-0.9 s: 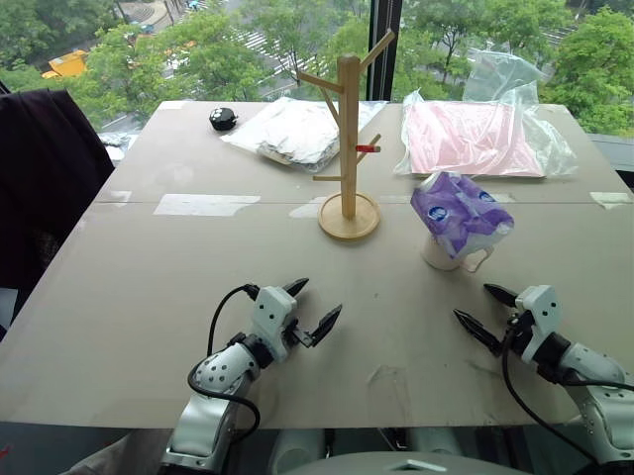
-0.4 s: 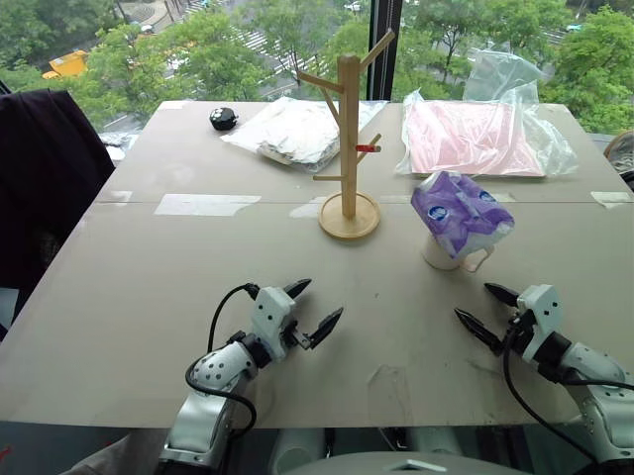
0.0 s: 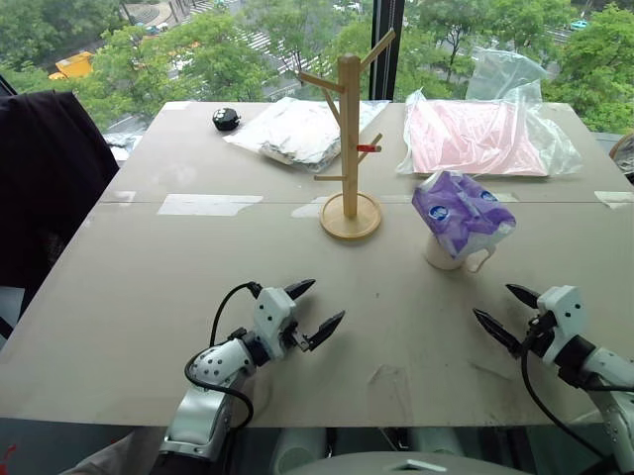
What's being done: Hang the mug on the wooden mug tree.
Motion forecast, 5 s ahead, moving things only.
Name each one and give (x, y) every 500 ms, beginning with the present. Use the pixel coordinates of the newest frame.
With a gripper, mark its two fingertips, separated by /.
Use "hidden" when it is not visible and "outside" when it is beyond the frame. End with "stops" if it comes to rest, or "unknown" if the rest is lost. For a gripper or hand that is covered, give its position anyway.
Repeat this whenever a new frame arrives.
purple tissue pack: (464, 214) (464, 214) (471, 213) (464, 207) (555, 172) (578, 252) (582, 268) stops
pale pink HOME mug: (463, 236) (463, 236) (463, 236) (463, 236) (463, 236) (463, 236) (463, 236) (463, 236) (463, 236) (461, 251) (436, 222)
left gripper: (316, 280)/(346, 311) (328, 263)/(351, 305) (366, 217)/(381, 273) (365, 219)/(382, 274) (384, 215)/(398, 278) (417, 230)/(433, 286) (402, 238)/(418, 290) (377, 234)/(395, 280) (375, 233)/(395, 278) (369, 236)/(392, 278) (343, 217)/(375, 253)
right gripper: (505, 285)/(473, 309) (547, 196)/(500, 232) (489, 208)/(448, 247) (477, 225)/(460, 231) (557, 190)/(547, 192) (586, 242)/(579, 244) (528, 266)/(496, 278) (510, 260)/(470, 270) (500, 255)/(468, 261) (492, 260)/(479, 266) (463, 206)/(457, 213)

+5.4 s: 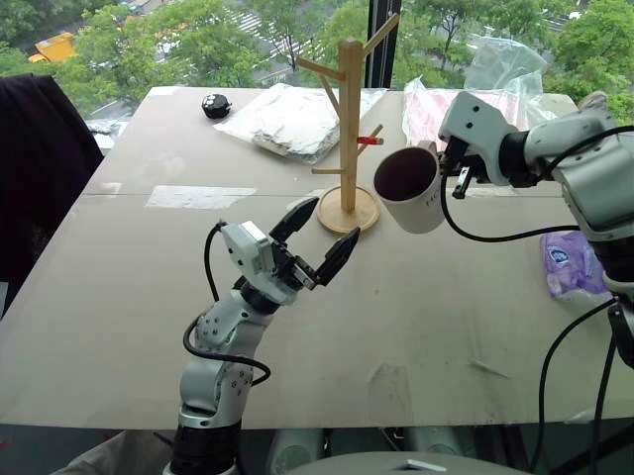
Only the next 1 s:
pale pink HOME mug: (411, 188) (377, 176) (357, 179)
left gripper: (319, 197)/(360, 228) (309, 197)/(352, 225) (305, 191)/(349, 218)
right gripper: (436, 150)/(432, 159) (398, 136)/(395, 145) (385, 128)/(375, 156)

